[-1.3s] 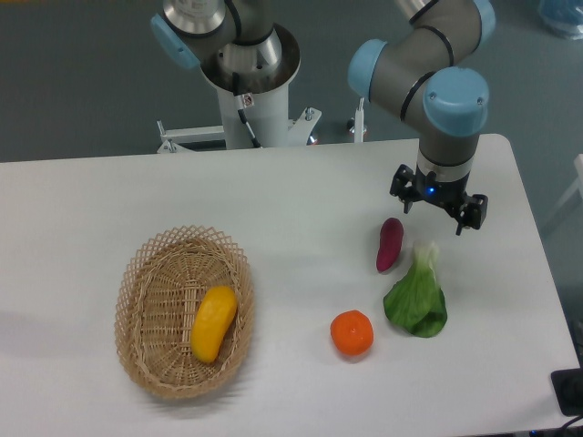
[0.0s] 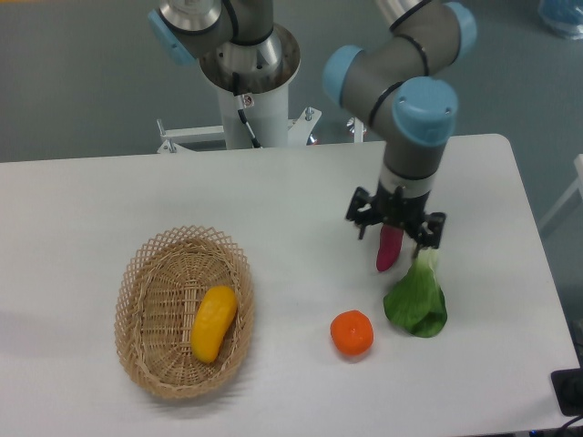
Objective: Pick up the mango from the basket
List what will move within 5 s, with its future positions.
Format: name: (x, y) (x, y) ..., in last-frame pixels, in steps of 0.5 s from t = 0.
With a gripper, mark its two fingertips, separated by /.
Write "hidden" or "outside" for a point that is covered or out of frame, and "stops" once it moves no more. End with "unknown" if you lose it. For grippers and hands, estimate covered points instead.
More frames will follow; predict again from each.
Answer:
yellow mango: (213, 323) (213, 323) (213, 323) (213, 323) (213, 323) (213, 323) (211, 324) (212, 322) (229, 315) (295, 296) (355, 277)
black robot gripper: (361, 239)/(415, 258) (304, 265)/(360, 283) (249, 290)/(305, 307) (204, 301)/(257, 318) (183, 304)/(235, 323) (183, 309)/(234, 327) (187, 313)/(229, 328) (196, 313)/(228, 322) (212, 302)/(247, 312) (277, 284)/(314, 292) (337, 265)/(374, 274)

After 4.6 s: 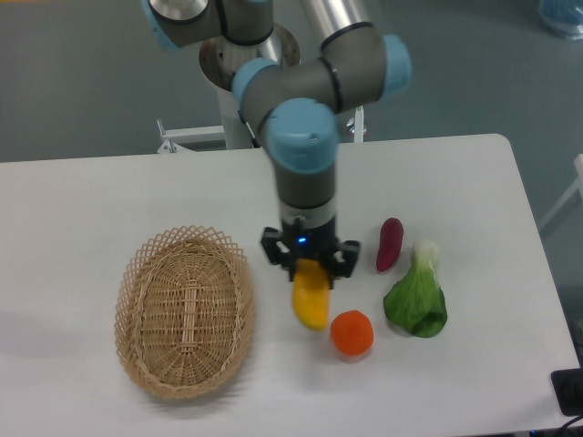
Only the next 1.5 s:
yellow mango: (311, 291) (365, 271) (411, 244) (440, 224)
black robot gripper: (292, 280)/(330, 288) (347, 259)/(384, 269) (394, 233)/(430, 245) (424, 211)/(458, 226)

